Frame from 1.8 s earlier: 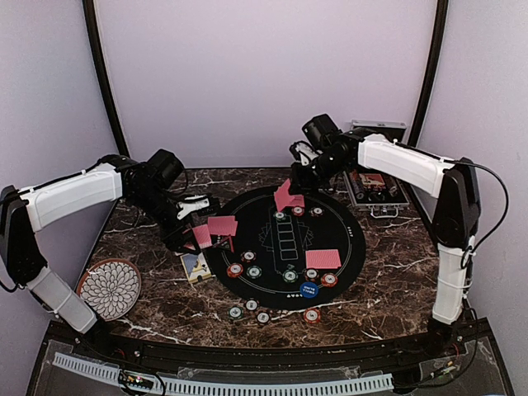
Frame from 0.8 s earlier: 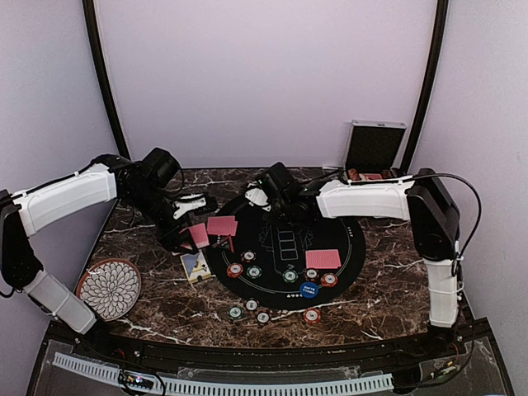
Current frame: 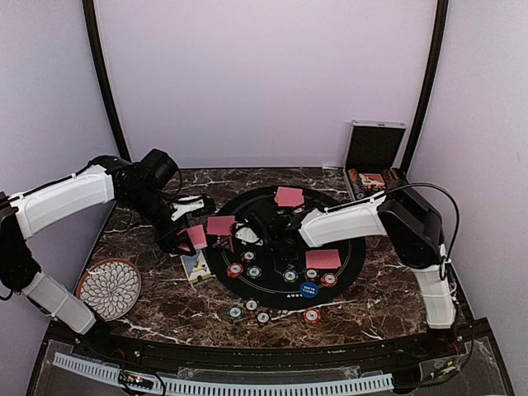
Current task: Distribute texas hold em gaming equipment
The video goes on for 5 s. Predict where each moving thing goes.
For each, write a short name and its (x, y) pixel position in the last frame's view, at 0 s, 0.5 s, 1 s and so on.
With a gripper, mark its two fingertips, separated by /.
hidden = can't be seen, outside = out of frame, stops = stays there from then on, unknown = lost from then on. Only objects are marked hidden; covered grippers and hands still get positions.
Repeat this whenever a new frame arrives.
right gripper: (276, 246)/(278, 247) (271, 247)/(280, 252) (266, 192)/(280, 208) (271, 186)/(279, 198) (270, 203)/(277, 215) (262, 218)/(273, 232) (245, 221)/(255, 238) (224, 219)/(232, 239) (200, 227)/(210, 246) (190, 232)/(202, 252) (187, 238)/(198, 257)

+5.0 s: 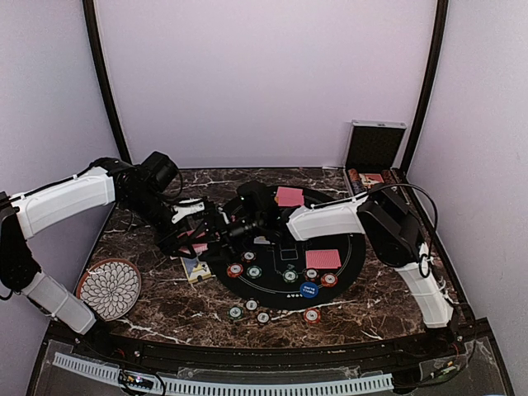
red-backed face card: (192, 239) (201, 238) (204, 237) (218, 226) (262, 196) hidden hidden hidden hidden (271, 238) (271, 238)
right gripper: (186, 238)/(198, 257) (196, 238)/(202, 242) (208, 234)/(211, 237) (224, 221)/(226, 223) (268, 191)/(270, 193) (278, 224)/(280, 226) (276, 242)/(278, 244) (274, 251)/(279, 253) (268, 250)/(284, 259) (271, 215)/(288, 231) (275, 234)/(278, 246)

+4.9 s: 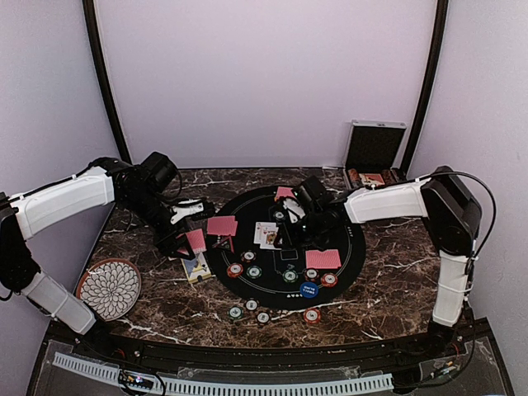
right gripper: (276, 233)/(279, 246) (271, 239)/(274, 251) (270, 238)/(272, 248) (270, 235)/(269, 246) (258, 230)/(266, 236) (269, 224)/(271, 230) (274, 218)/(275, 226) (232, 213)/(246, 227) (206, 222)/(219, 240) (196, 228)/(207, 247) (188, 233)/(202, 251)

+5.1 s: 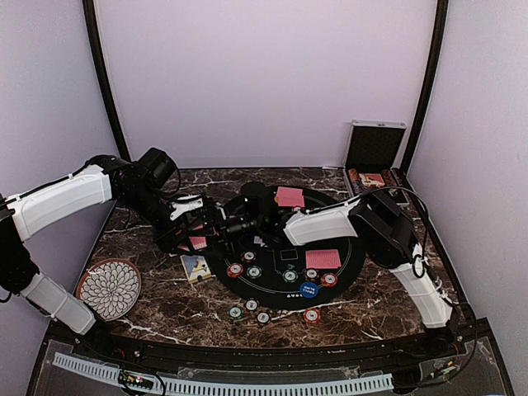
red-backed number card: (192, 237) (200, 236) (203, 234) (209, 231) (221, 221) (240, 210) hidden hidden hidden hidden hidden
right gripper: (186, 233)/(200, 252) (193, 234)/(206, 244) (201, 232)/(207, 237) (211, 227)/(213, 229) (224, 217)/(227, 219) (254, 206)/(256, 208) (293, 213)/(295, 215) (295, 233)/(298, 235) (290, 241)/(293, 243) (287, 246)/(291, 248) (279, 244)/(292, 250)

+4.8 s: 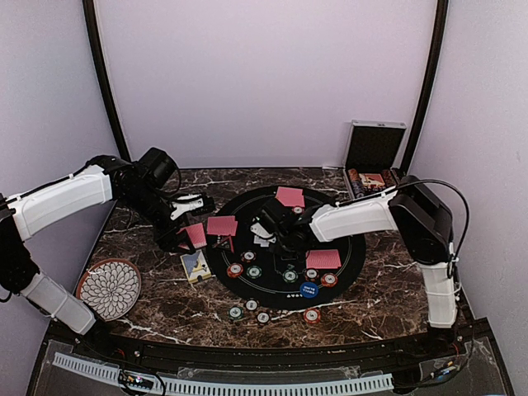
red-backed playing card: (192, 235) (192, 235) (192, 235) (192, 235) (192, 235) (192, 235) (193, 234) (195, 233) (199, 232) (202, 231) (206, 229)
right gripper: (285, 249)/(290, 251) (272, 237)/(293, 248) (275, 192)/(287, 203) (248, 199)/(261, 205) (211, 219)/(231, 234) (199, 224)/(215, 243) (190, 228)/(205, 248) (190, 229)/(204, 248) (196, 229)/(208, 244) (203, 228)/(209, 235) (213, 226)/(215, 228)

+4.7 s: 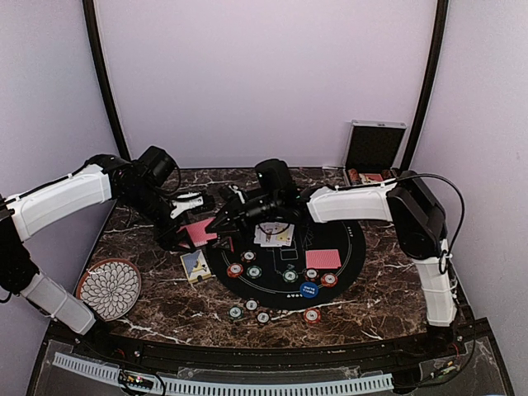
red-backed playing card: (203, 230) (209, 228) (261, 217) (289, 223) (298, 230) stops
right gripper: (205, 228)/(208, 230) (220, 224)/(222, 226) (268, 213)/(270, 215) (295, 219)/(296, 222) (304, 226)/(306, 229) (303, 222)/(307, 227) (294, 208)/(298, 215) (247, 214)/(255, 227) (203, 221)/(215, 240) (189, 230)/(203, 249) (187, 230)/(202, 250)

